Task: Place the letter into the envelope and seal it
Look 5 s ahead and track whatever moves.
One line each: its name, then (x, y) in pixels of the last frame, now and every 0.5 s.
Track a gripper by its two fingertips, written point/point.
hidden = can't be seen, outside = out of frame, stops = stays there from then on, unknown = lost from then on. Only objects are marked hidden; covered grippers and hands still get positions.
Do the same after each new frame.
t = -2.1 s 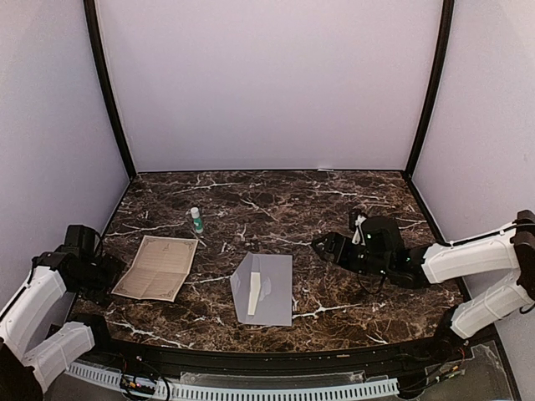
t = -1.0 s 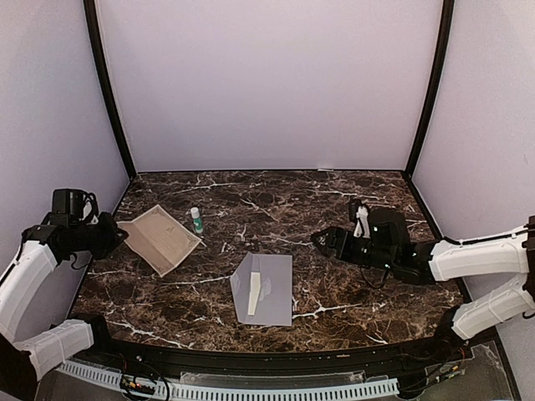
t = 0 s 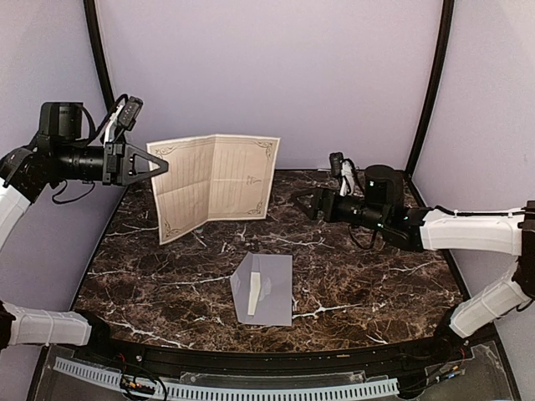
cream paper letter: (212, 185) (224, 188) (225, 199) (226, 209) (230, 213) (242, 202) (251, 192) (252, 190) (253, 199) (253, 219) (253, 238)
robot's left gripper: (167, 167)/(167, 167) (170, 169)/(170, 169) (183, 178)/(183, 178) (200, 182)/(200, 182) (208, 186)/(208, 186) (210, 181)/(202, 185) (228, 200)/(225, 202) (230, 203)/(228, 204) (231, 208)/(231, 208) (239, 222)/(239, 222) (240, 227)/(240, 227)
robot's right gripper: (292, 197)/(312, 198) (277, 199)/(290, 196) (260, 208)/(263, 198) (249, 210)/(247, 201) (247, 203)/(247, 203) (265, 192)/(265, 192) (268, 188)/(268, 187) (271, 182)/(271, 182) (292, 176)/(303, 170) (274, 198)/(285, 183) (251, 228)/(261, 210)

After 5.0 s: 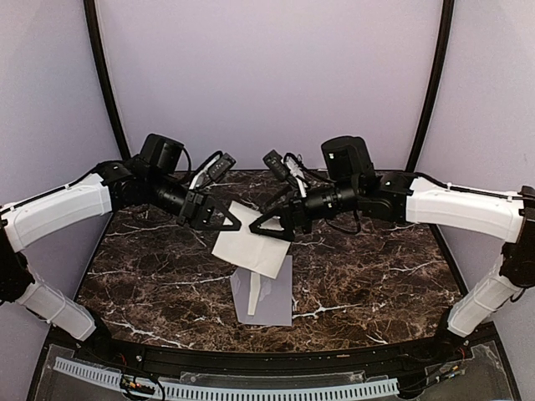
cream paper letter: (253, 240) (254, 242) (253, 243) (253, 246) (256, 253) (257, 254) (257, 254) (256, 243) (259, 220) (261, 217) (273, 168)
robot's left gripper: (240, 227)/(240, 227) (240, 226)/(240, 226) (239, 226)/(239, 226) (238, 224)/(237, 229) (232, 205)/(232, 219) (246, 222)/(243, 227) (247, 229)/(247, 229) (241, 217)/(240, 217) (239, 198)/(239, 198) (236, 194)/(235, 204) (241, 183)/(237, 187)
robot's right gripper: (251, 229)/(260, 211) (253, 233)/(255, 226) (252, 233)/(253, 231) (252, 234)/(252, 233) (256, 241)/(256, 241) (256, 243)/(256, 243) (256, 242)/(256, 241) (281, 228)/(285, 212) (276, 220)/(276, 217) (277, 215)/(277, 214) (290, 172)/(290, 172)

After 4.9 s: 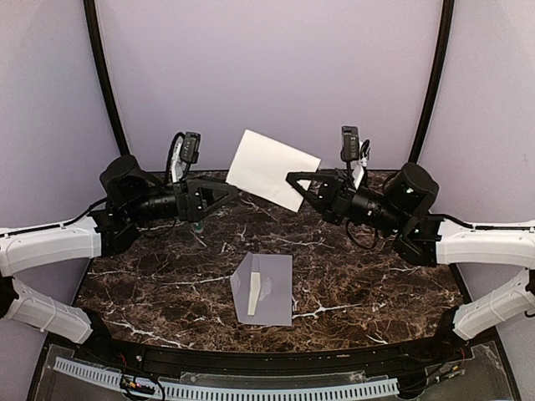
cream paper letter: (273, 170) (276, 152) (275, 150) (279, 158) (246, 200) (239, 257) (239, 271) (240, 275) (240, 281) (240, 286) (242, 285)
robot's left gripper: (241, 187)/(237, 191) (256, 176)/(253, 175) (269, 166)/(266, 164) (270, 160)/(270, 160) (239, 200)/(239, 200) (234, 262)/(234, 262) (235, 265)/(235, 265) (233, 273)/(233, 273) (234, 278)/(234, 278) (231, 284)/(231, 284) (234, 285)/(234, 285)
robot's right gripper: (288, 176)/(288, 176) (290, 162)/(290, 162) (289, 161)/(289, 161) (292, 166)/(296, 163) (305, 190)/(325, 195) (298, 229)/(321, 237) (292, 246)/(314, 253) (288, 258)/(309, 265) (282, 266)/(303, 273) (276, 272)/(296, 279) (273, 272)/(291, 280)

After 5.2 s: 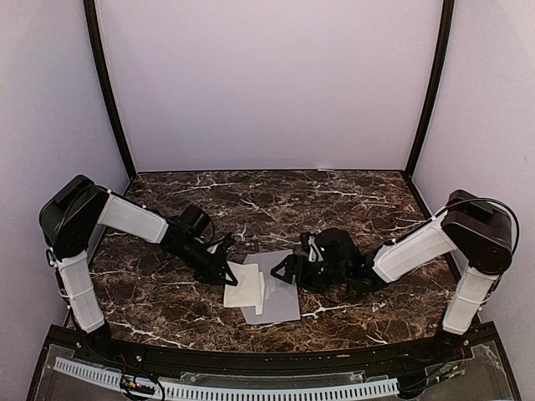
cream paper letter: (242, 285) (242, 285) (242, 287) (242, 289) (242, 290) (243, 290) (245, 288) (252, 284) (260, 280) stops
robot's left gripper: (236, 284)/(236, 284) (237, 284)/(237, 283) (237, 284)/(237, 284) (233, 290)/(233, 290) (235, 289)/(236, 289) (237, 289)/(237, 289) (240, 288)/(240, 287) (248, 283)/(249, 283) (258, 277)/(258, 276) (246, 274)/(255, 270) (243, 286)/(250, 283)
robot's right gripper: (272, 272)/(290, 280) (275, 274)/(284, 278) (279, 275)/(279, 276) (279, 276)/(279, 276) (279, 276)/(279, 276) (278, 276)/(278, 276) (278, 276)/(278, 276) (277, 273)/(278, 273) (278, 270)/(278, 271) (280, 273)/(281, 273) (281, 274)/(281, 274)

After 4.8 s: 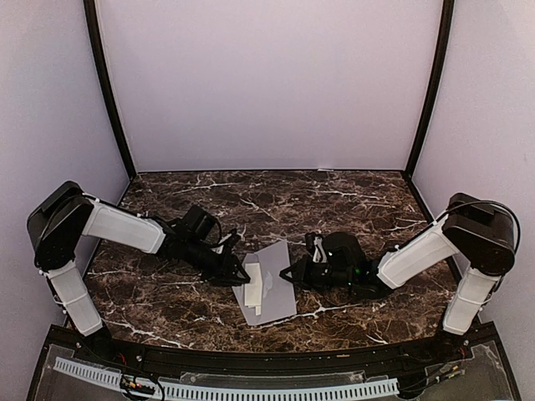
robot's left gripper: (242, 283)/(249, 280) (249, 290)/(252, 289) (247, 291)/(256, 288) (243, 291)/(255, 287) (254, 291)/(264, 288) (257, 290)/(267, 287) (256, 290)/(271, 287) (254, 290)/(272, 287) (251, 291)/(270, 287) (257, 295)/(276, 289) (249, 285)/(272, 281)
robot's right gripper: (281, 274)/(281, 274) (281, 274)/(281, 274) (281, 274)/(281, 274) (281, 274)/(281, 274) (281, 275)/(281, 275) (281, 275)/(282, 275) (285, 277)/(286, 277) (286, 278)/(286, 278) (286, 278)/(286, 278) (286, 278)/(287, 278) (290, 274)/(301, 280)

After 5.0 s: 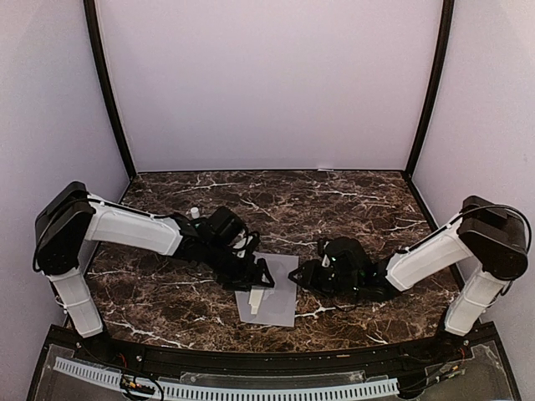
green and white glue stick: (196, 220) hidden (196, 220) (196, 220) (196, 220) (196, 220) (196, 218) (233, 209) (250, 217) (256, 232) (262, 245)
robot's left gripper: (251, 287)/(273, 284) (215, 236)/(237, 230) (173, 193)/(198, 189) (183, 212)/(206, 207) (186, 226)/(206, 224) (193, 225)/(204, 225) (194, 220)/(200, 220) (228, 198)/(232, 200) (259, 234)/(260, 237) (261, 243)/(262, 247) (262, 246)/(262, 249)
robot's right gripper: (290, 275)/(299, 281) (304, 254)/(323, 263) (321, 236)/(342, 246) (322, 246)/(343, 256) (316, 251)/(336, 260) (314, 253)/(334, 263) (312, 253)/(332, 262) (292, 213)/(309, 213) (262, 218)/(272, 214) (251, 222)/(260, 220) (251, 225)/(257, 223)

